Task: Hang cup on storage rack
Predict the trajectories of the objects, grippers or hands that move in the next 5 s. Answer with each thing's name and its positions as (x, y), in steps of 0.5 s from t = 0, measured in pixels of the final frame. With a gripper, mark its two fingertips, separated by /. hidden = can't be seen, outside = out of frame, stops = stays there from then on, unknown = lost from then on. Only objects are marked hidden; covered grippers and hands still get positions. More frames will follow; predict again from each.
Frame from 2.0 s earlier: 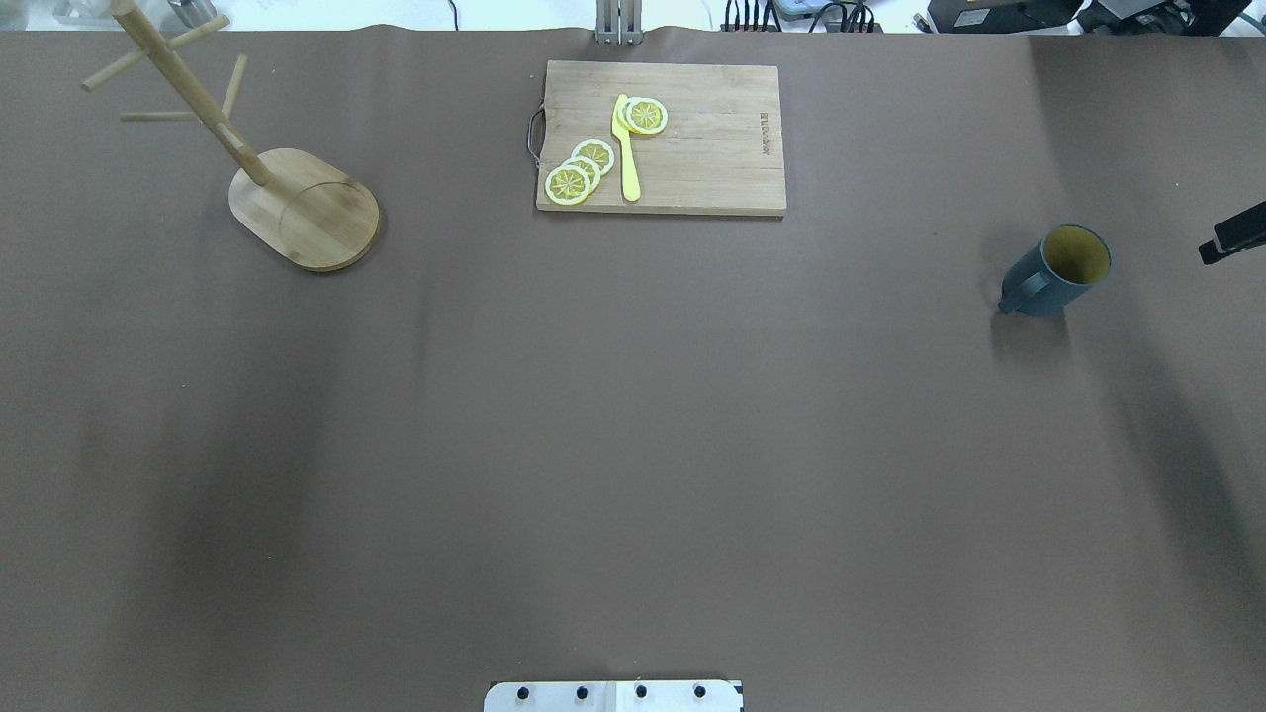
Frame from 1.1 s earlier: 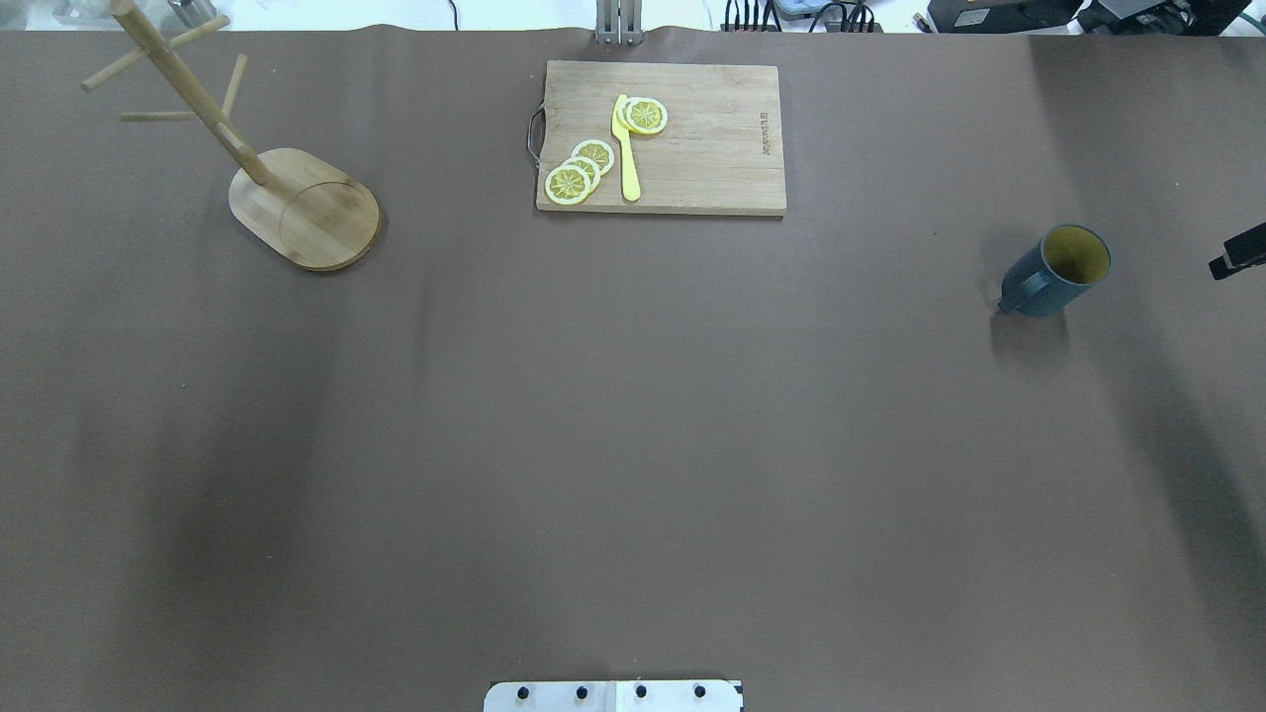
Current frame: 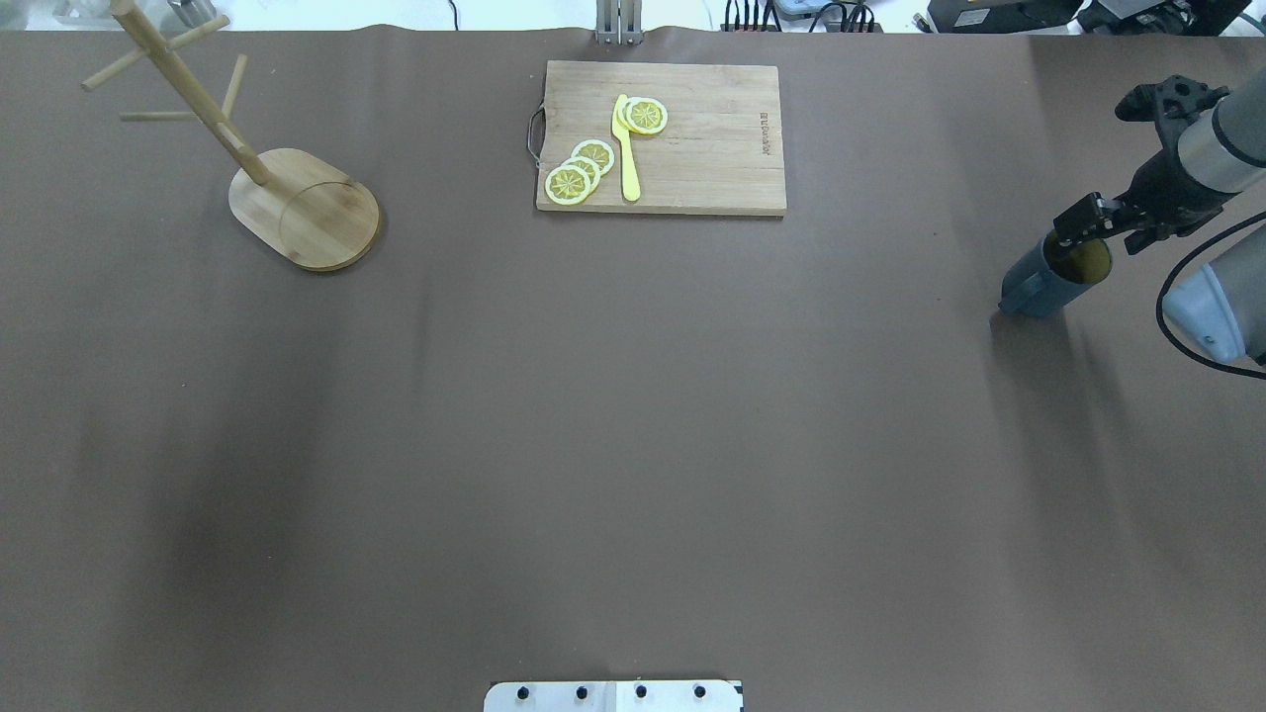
blue mug with yellow interior: (1054, 271) (1054, 271) (1043, 263) (951, 247) (739, 276) (666, 317) (629, 359) (613, 378) stops
robot's left gripper: outside outside outside outside outside outside outside (32, 261)/(96, 268) (265, 305)/(324, 309) (441, 339)/(498, 361) (503, 376)/(553, 424)
robot's right gripper: (1059, 250)/(1128, 246) (1061, 253)/(1124, 251) (1084, 257)/(1092, 257) (994, 239)/(997, 239) (772, 274)/(776, 274) (670, 342)/(673, 342) (653, 367)/(667, 366) (664, 344)/(730, 340) (795, 292)/(864, 287) (868, 277)/(936, 271) (906, 273)/(974, 265)

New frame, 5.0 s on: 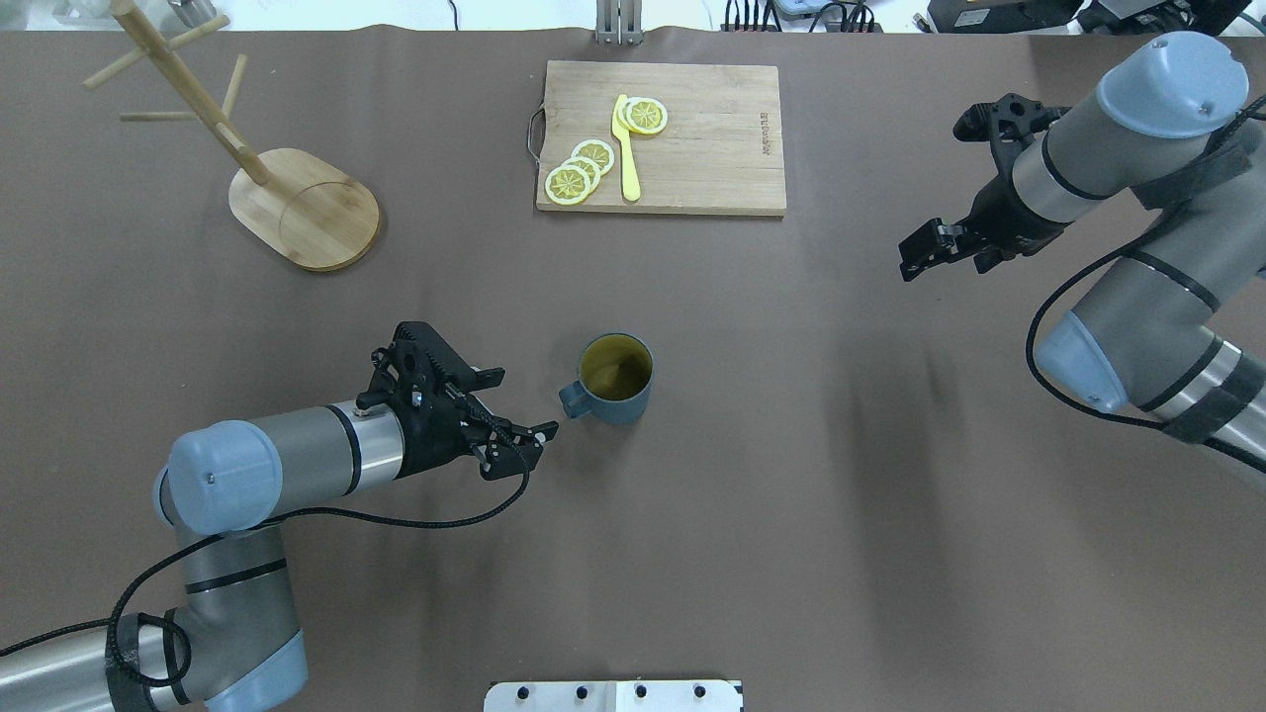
blue mug with yellow interior: (613, 378) (613, 378) (613, 378) (613, 378) (613, 378) (613, 378) (613, 360) (598, 321) (531, 239) (436, 148) (347, 62)
robot's left gripper: (504, 377)/(553, 426) (518, 379)/(557, 435) (539, 377)/(573, 430) (548, 377)/(580, 427) (556, 377)/(586, 424) (571, 383)/(592, 416) (582, 390)/(591, 402) (581, 362)/(592, 371) (523, 287)/(531, 288) (439, 187)/(439, 177) (350, 86)/(342, 68)

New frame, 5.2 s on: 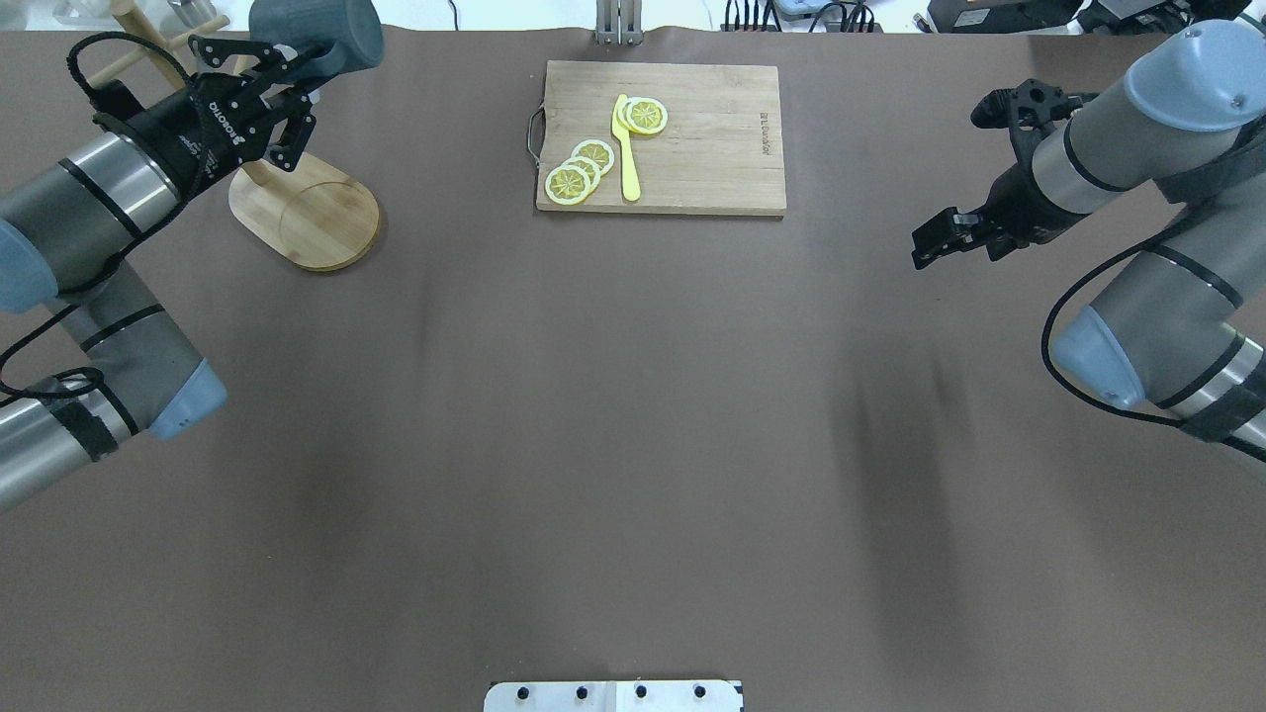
blue mug with yellow interior: (316, 32) (278, 7) (255, 15) (235, 27) (224, 35) stops
robot's left gripper: (332, 66)/(322, 47) (280, 14)/outside (257, 22)/(243, 3) (242, 44)/(228, 25) (231, 60)/(217, 42) (225, 75)/(188, 26) (171, 141)/(107, 55) (95, 201)/(62, 141) outside/(8, 195) outside outside
robot's right gripper: (920, 260)/(988, 252) (921, 260)/(989, 252) (920, 259)/(989, 251) (920, 259)/(988, 251) (922, 260)/(990, 252) (932, 258)/(1001, 251) (940, 253)/(1009, 247) (1013, 221)/(1086, 219) (1176, 214)/(1255, 204) outside outside

